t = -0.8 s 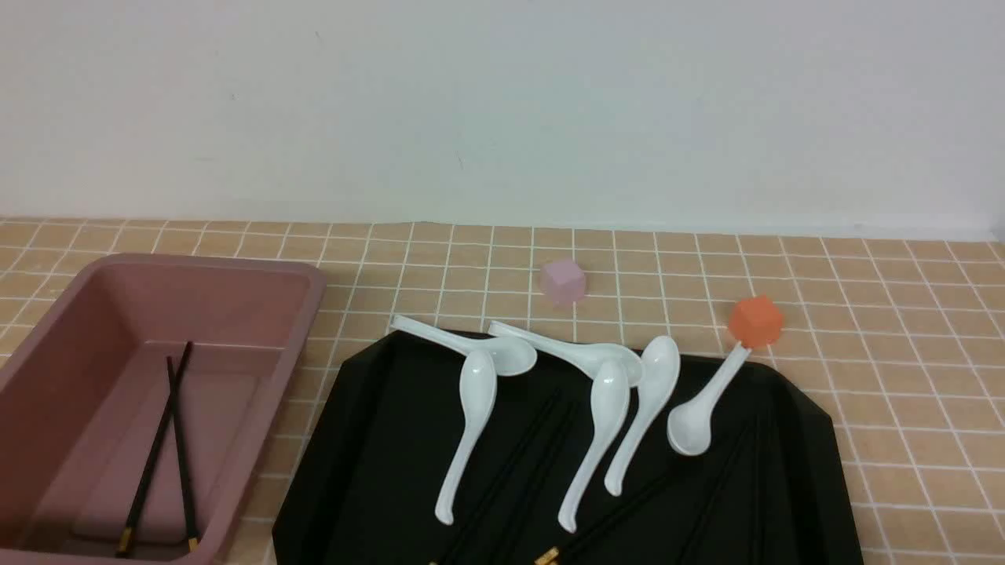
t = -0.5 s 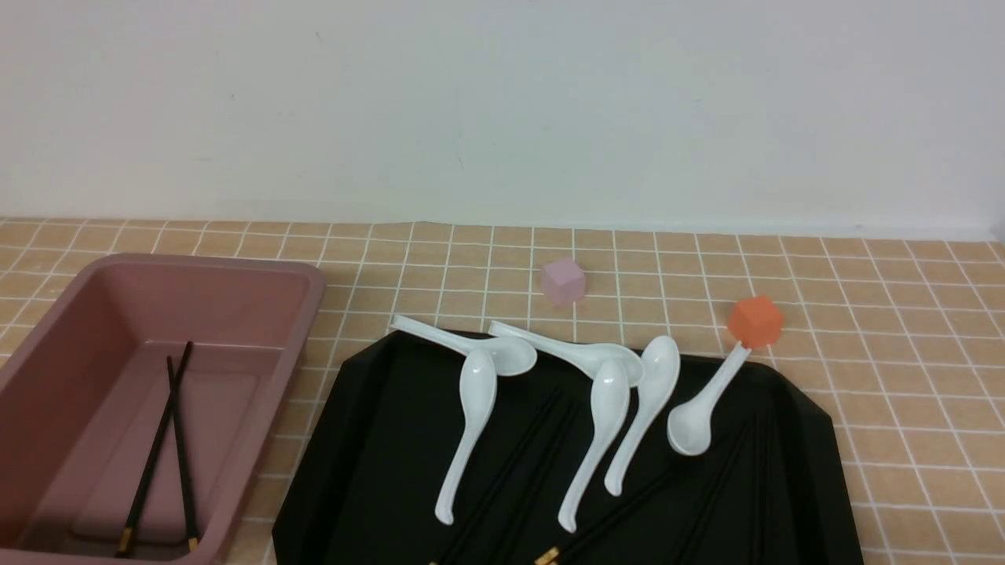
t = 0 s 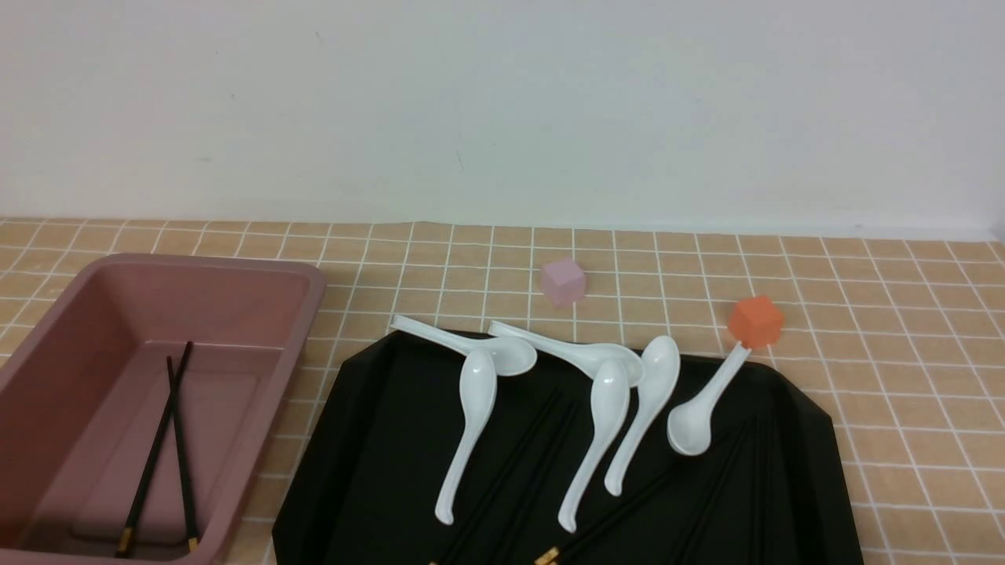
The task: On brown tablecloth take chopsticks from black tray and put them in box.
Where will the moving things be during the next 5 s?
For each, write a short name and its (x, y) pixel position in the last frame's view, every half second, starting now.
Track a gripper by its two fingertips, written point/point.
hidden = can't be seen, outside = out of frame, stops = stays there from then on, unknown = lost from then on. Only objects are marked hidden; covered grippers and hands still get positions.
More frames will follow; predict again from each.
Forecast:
pair of black chopsticks: (498, 483) (498, 483) (498, 483) (498, 483) (498, 483) (498, 483) (498, 483) (498, 483) (498, 483) (498, 483) (340, 379)
robot's left gripper: outside outside outside (61, 389)/(61, 389) outside (411, 560)/outside (408, 555)/outside (419, 555)/outside (429, 558)/outside outside (431, 489)/(447, 494)

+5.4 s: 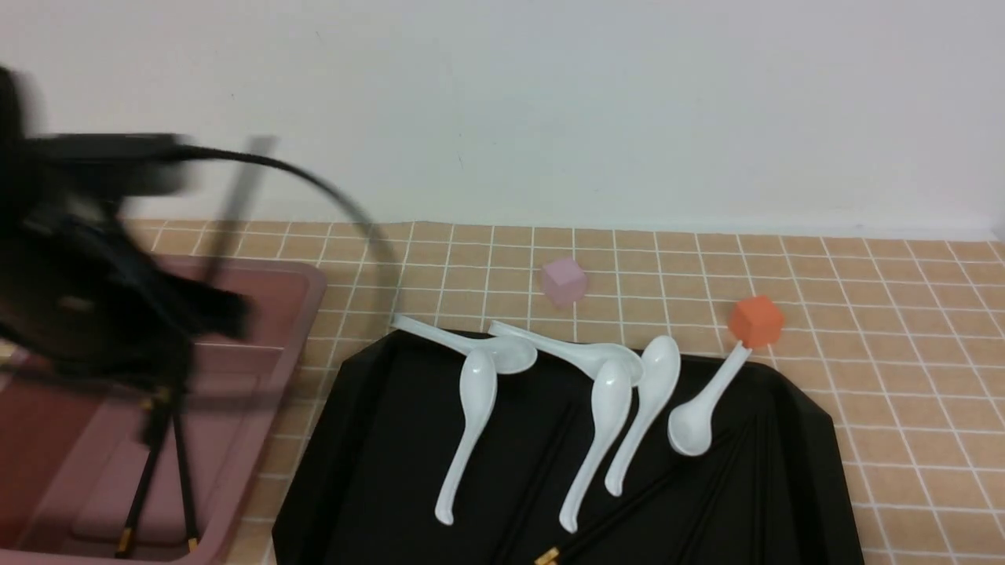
pair of black chopsticks: (206, 290) (201, 364) (197, 437) (196, 452) stops
black chopstick with gold band: (182, 455) (169, 459) (156, 464) stops
robot's left gripper: (159, 375)/(179, 374) (134, 410)/(151, 403) (116, 412)/(134, 405) (97, 410)/(97, 410) (116, 514)/(116, 514) (64, 513)/(64, 513) outside outside outside stops

